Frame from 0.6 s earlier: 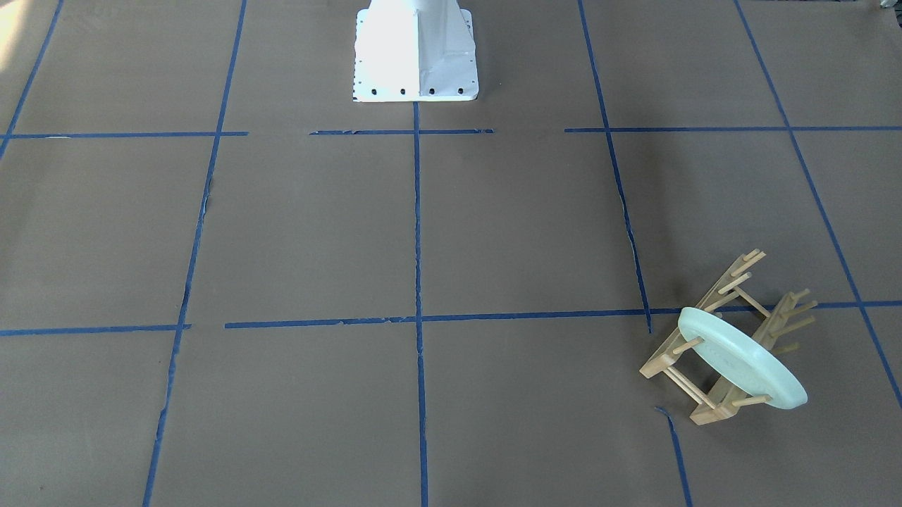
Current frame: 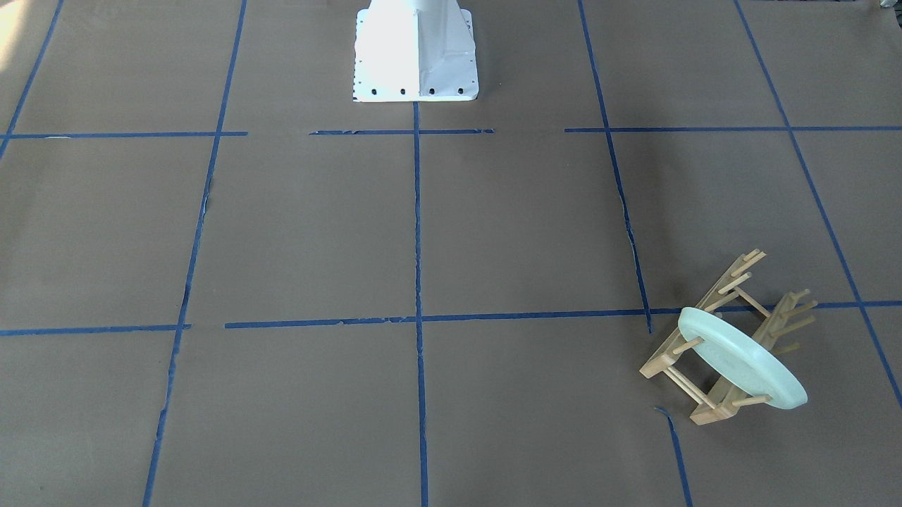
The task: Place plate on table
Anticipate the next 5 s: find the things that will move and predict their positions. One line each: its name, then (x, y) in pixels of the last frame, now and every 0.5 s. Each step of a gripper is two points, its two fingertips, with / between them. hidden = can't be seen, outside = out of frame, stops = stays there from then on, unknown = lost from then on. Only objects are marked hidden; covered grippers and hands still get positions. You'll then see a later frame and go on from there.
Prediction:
light blue plate: (741, 358) (741, 358) (741, 358) (741, 358) (741, 358) (741, 358) (745, 361) (747, 353) (747, 339) (691, 308) (589, 243)
robot's left gripper: outside outside outside (884, 296)/(878, 311) (793, 337)/(801, 369) (781, 355)/(794, 393) (778, 380)/(784, 393) (802, 384)/(803, 385) (785, 373)/(785, 375) (586, 327)/(585, 329) (508, 256)/(507, 257)

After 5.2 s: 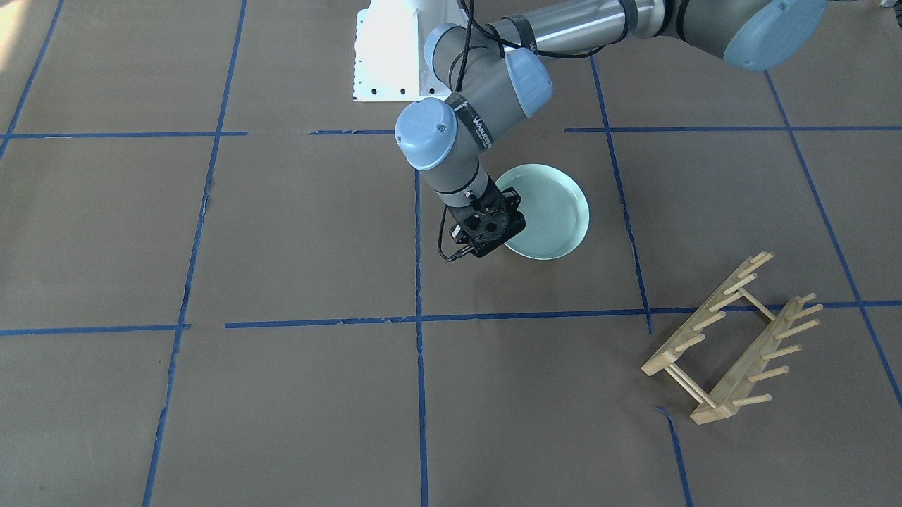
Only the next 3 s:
robot's left gripper: (501, 240)/(500, 241) (502, 226)/(487, 235) (582, 230)/(526, 243) (852, 246)/(777, 241) outside outside outside

